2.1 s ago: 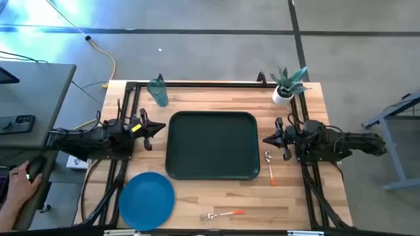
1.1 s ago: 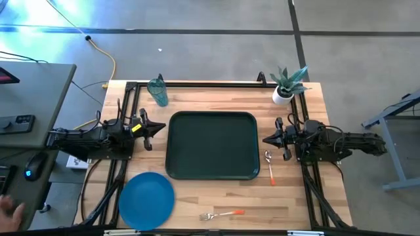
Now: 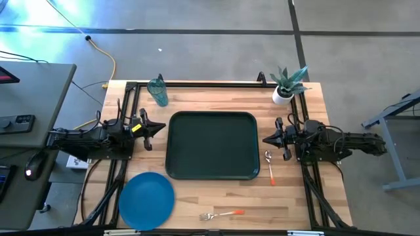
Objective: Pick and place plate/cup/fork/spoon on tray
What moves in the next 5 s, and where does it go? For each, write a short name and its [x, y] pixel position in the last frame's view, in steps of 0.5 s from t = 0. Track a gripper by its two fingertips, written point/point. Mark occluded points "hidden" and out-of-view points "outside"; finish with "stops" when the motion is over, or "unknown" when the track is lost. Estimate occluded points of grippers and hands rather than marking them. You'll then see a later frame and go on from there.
robot's left gripper: [166, 125]/[166, 126] [166, 126]/[166, 126] [168, 130]/[168, 130] [170, 133]/[170, 133] [170, 141]/[170, 141] [170, 143]/[170, 143] [170, 139]/[170, 139] [169, 133]/[169, 133] [168, 131]/[168, 131] [170, 132]/[170, 132] [173, 142]/[173, 142]
robot's right gripper: [263, 141]/[263, 141] [263, 141]/[263, 141] [264, 144]/[264, 144] [264, 144]/[264, 144] [267, 115]/[267, 115] [255, 128]/[255, 128] [244, 135]/[244, 135] [211, 151]/[211, 151] [190, 164]/[190, 164] [187, 176]/[187, 176] [186, 183]/[186, 183]

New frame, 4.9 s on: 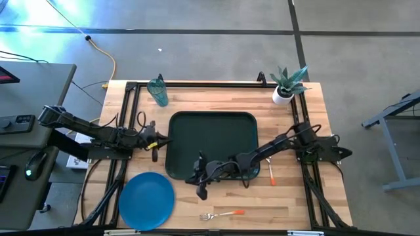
blue plate: [146, 201] [146, 201] [146, 201] [146, 201] [146, 201] [149, 202] [143, 200] [144, 201] [154, 188] [170, 172] [190, 159]
robot's left gripper: [173, 141]/[173, 141] [173, 141]/[173, 141] [171, 134]/[171, 134] [171, 134]/[171, 135] [172, 136]/[172, 136] [171, 140]/[171, 140] [171, 141]/[171, 141] [168, 137]/[168, 137] [164, 141]/[164, 141] [161, 141]/[161, 141] [162, 144]/[162, 144]
robot's right gripper: [186, 183]/[186, 183] [175, 197]/[175, 197] [171, 193]/[171, 192] [177, 191]/[180, 189] [173, 192]/[177, 190] [170, 196]/[173, 194] [167, 192]/[168, 192] [168, 189]/[168, 189] [177, 178]/[177, 178] [198, 155]/[198, 155] [229, 131]/[229, 131]

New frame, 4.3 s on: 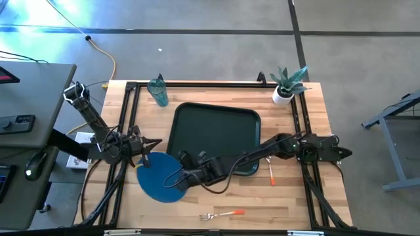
blue plate: [162, 177] [182, 164] [201, 152] [221, 139] stops
robot's left gripper: [162, 140]/[162, 141] [161, 143]/[161, 143] [162, 144]/[162, 145] [163, 140]/[163, 141] [165, 139]/[165, 141] [165, 139]/[165, 140] [164, 137]/[165, 138] [166, 130]/[168, 134] [166, 124]/[169, 129] [172, 124]/[174, 128] [182, 129]/[184, 134]
robot's right gripper: [183, 168]/[183, 168] [220, 136]/[220, 136] [237, 129]/[237, 129] [242, 132]/[243, 131] [240, 134]/[245, 131] [236, 153]/[239, 150] [231, 167]/[232, 166] [230, 144]/[232, 143] [222, 127]/[226, 124] [241, 135]/[245, 132] [257, 158]/[261, 156]

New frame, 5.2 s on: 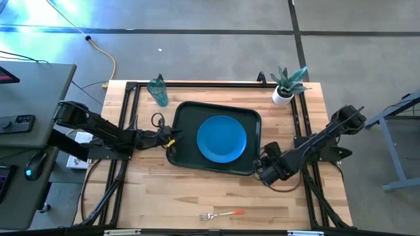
dark green tray: [215, 138] [215, 138] [215, 138] [215, 138] [215, 138] [215, 138] [215, 141] [217, 147] stops
blue plate: [221, 139] [221, 139] [221, 139] [221, 139] [221, 139] [221, 139] [222, 142] [225, 148] [226, 152] stops
spoon with orange handle: hidden hidden hidden hidden hidden hidden hidden hidden [272, 167] [264, 161] [244, 158]
robot's left gripper: [184, 132]/[185, 136] [187, 135]/[189, 140] [192, 142]/[194, 147] [190, 147]/[192, 151] [190, 153]/[191, 157] [191, 143]/[193, 147] [189, 156]/[190, 160] [187, 164]/[188, 168] [188, 160]/[189, 165] [191, 151]/[192, 156] [198, 150]/[200, 156]
robot's right gripper: [265, 160]/[270, 158] [268, 172]/[273, 170] [268, 166]/[272, 164] [270, 164]/[273, 163] [273, 163]/[276, 162] [265, 162]/[268, 161] [267, 166]/[270, 165] [267, 169]/[270, 168] [271, 168]/[271, 168] [267, 162]/[267, 162] [240, 157]/[240, 157]

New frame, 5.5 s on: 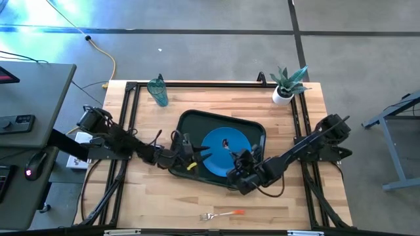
spoon with orange handle: [232, 154] [231, 152] [229, 150] [228, 151] [196, 139] [188, 144] [186, 140] stops
robot's left gripper: [211, 147]/[213, 153] [218, 139]/[220, 144] [220, 135]/[222, 139] [226, 141]/[226, 142] [200, 131]/[200, 132] [194, 134]/[194, 135] [193, 128]/[193, 132] [192, 127]/[193, 132] [190, 116]/[193, 123] [192, 136]/[192, 145] [187, 161]/[183, 170]
robot's right gripper: [230, 154]/[230, 154] [228, 152]/[228, 152] [226, 150]/[226, 150] [226, 153]/[226, 153] [224, 152]/[227, 149] [217, 156]/[220, 153] [218, 157]/[221, 154] [218, 158]/[221, 155] [218, 159]/[221, 156] [216, 190]/[217, 185] [221, 214]/[221, 210]

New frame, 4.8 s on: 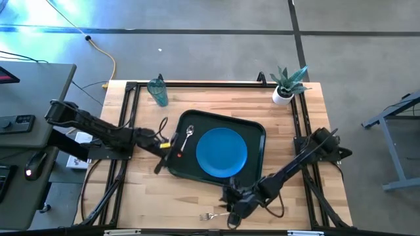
fork with orange handle: [221, 214] [221, 214] [221, 213] [222, 188] [222, 164] [222, 155] [221, 150] [219, 158] stops
robot's left gripper: [188, 159]/[183, 167] [188, 156]/[185, 165] [190, 153]/[188, 162] [190, 153]/[189, 162] [193, 143]/[193, 152] [206, 135]/[208, 144] [206, 131]/[209, 137] [204, 127]/[204, 127] [198, 130]/[198, 131] [197, 132]/[198, 136] [196, 132]/[197, 136]
robot's right gripper: [219, 206]/[219, 202] [225, 218]/[225, 213] [227, 212]/[227, 212] [223, 203]/[223, 203] [223, 166]/[223, 166] [219, 150]/[219, 150] [221, 151]/[221, 151] [214, 158]/[215, 156] [214, 156]/[215, 156] [218, 167]/[219, 161] [221, 162]/[222, 157]

